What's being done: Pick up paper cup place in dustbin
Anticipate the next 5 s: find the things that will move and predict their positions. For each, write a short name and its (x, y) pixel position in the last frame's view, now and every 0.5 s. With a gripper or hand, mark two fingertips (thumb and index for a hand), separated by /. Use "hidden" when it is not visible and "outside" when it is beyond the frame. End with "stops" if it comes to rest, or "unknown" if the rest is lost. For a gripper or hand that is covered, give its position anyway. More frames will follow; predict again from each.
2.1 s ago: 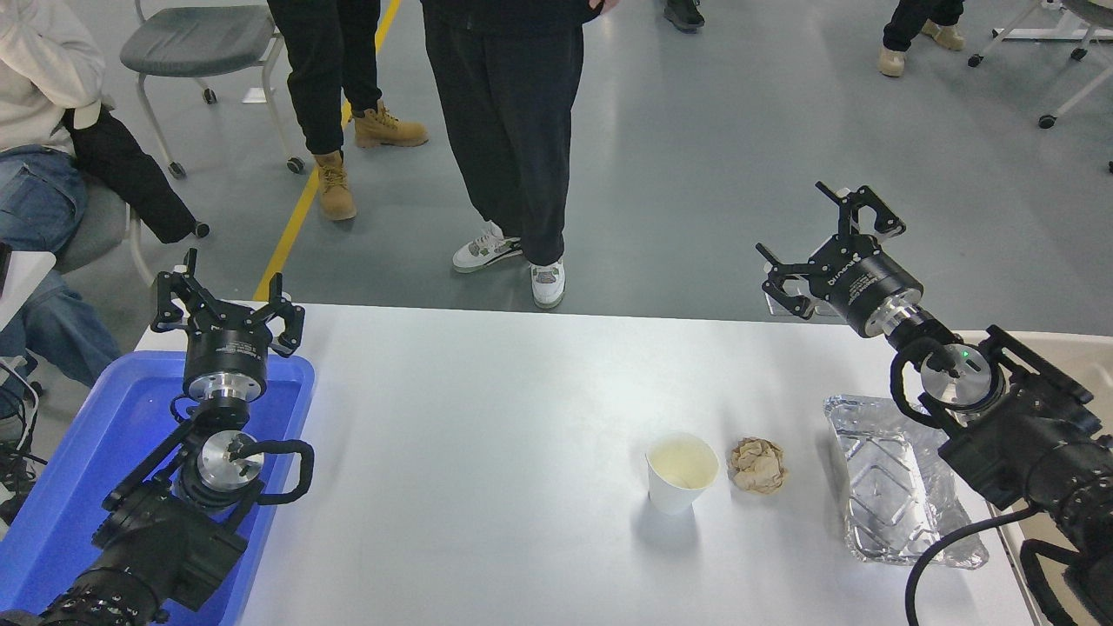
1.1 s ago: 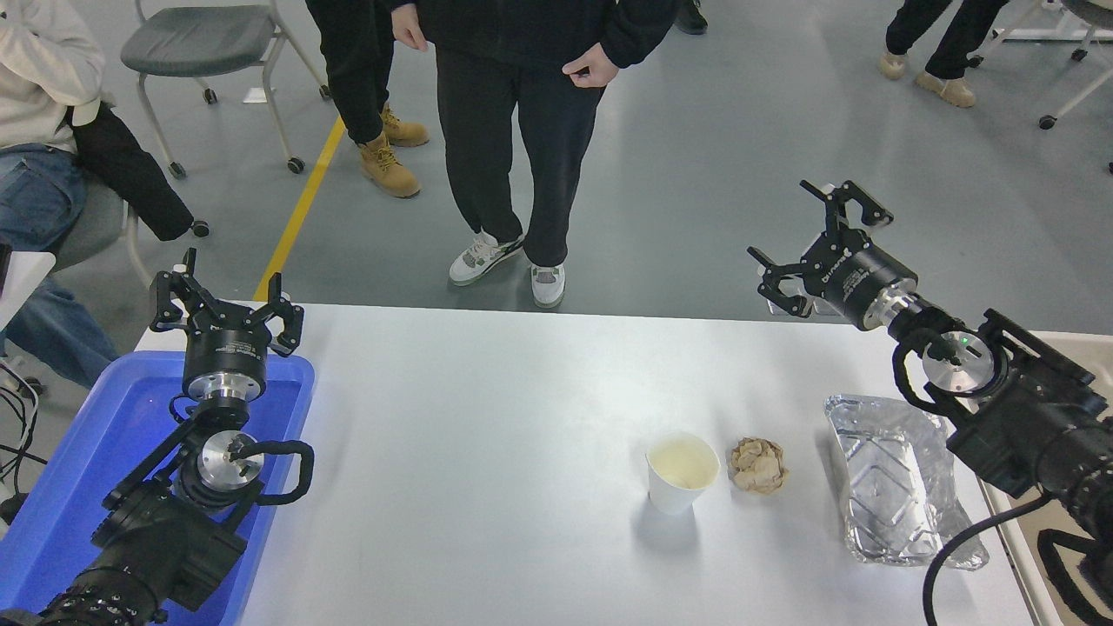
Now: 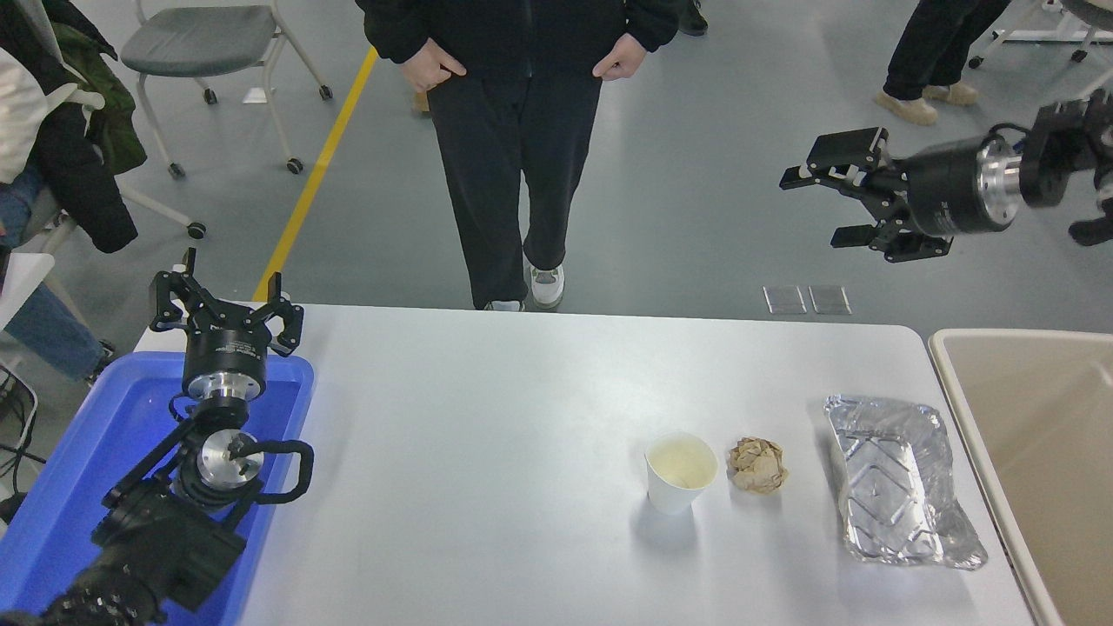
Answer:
white paper cup: (680, 475) (680, 475) (680, 475) (680, 475) (680, 475) (680, 475) (680, 475) (680, 475) (681, 474) (685, 470) (697, 452)
human hand on the left: (464, 71)/(447, 80) (439, 104)/(429, 115) (421, 152)/(414, 164) (503, 170)/(494, 176) (501, 163)/(492, 168) (503, 158)/(494, 164) (504, 162)/(495, 167) (498, 162)/(490, 168) (541, 134)/(531, 142) (612, 111)/(600, 122) outside
human hand on the right: (595, 71)/(605, 78) (583, 95)/(593, 97) (647, 78)/(642, 83) outside outside outside outside outside outside outside outside
robot's right gripper: (783, 179)/(826, 236) (802, 247)/(879, 272) (814, 308)/(911, 307) (840, 342)/(944, 333) (792, 357)/(888, 345) (707, 374)/(788, 361) (685, 423)/(755, 411) (687, 455)/(754, 443) (695, 464)/(742, 455) (722, 465)/(722, 465) (724, 463)/(724, 463)

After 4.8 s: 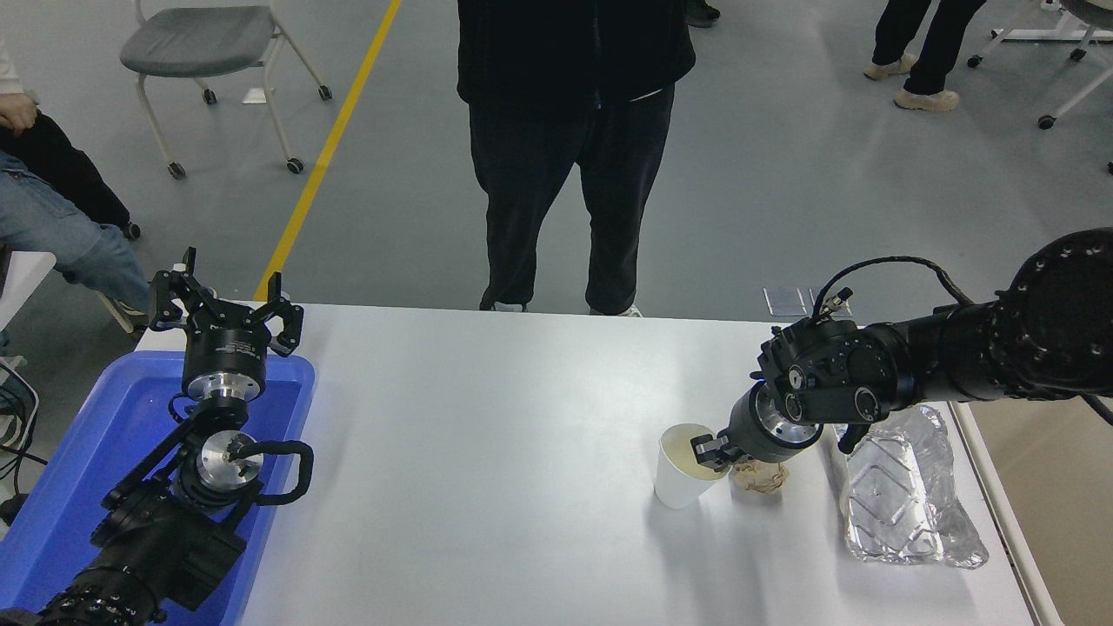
white paper cup: (689, 466) (709, 433) (759, 360) (794, 278) (941, 104) hidden hidden hidden (1071, 482) hidden hidden
robot's right gripper: (722, 466)/(722, 466) (740, 435)/(740, 435) (801, 352)/(801, 352) (843, 269)/(843, 269) (997, 120)/(997, 120) outside outside outside outside outside outside

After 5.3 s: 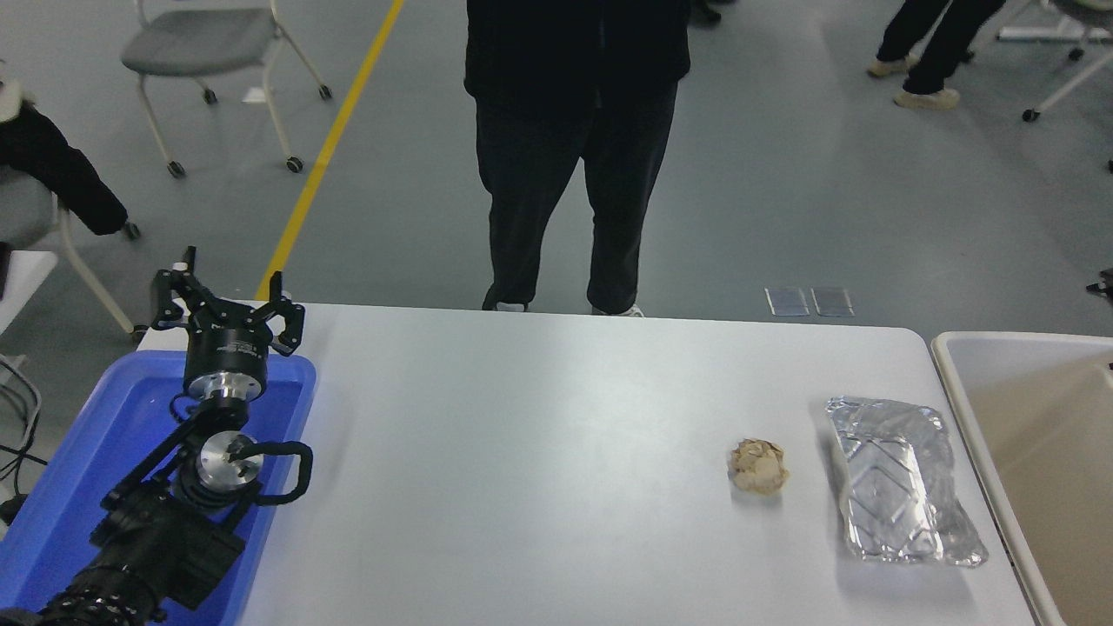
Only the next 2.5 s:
robot's right gripper: (1096, 295)/outside (1032, 217)/(1080, 279) (914, 222)/(996, 248) (827, 295)/(923, 284) (737, 327)/(836, 315) (739, 340)/(835, 330)

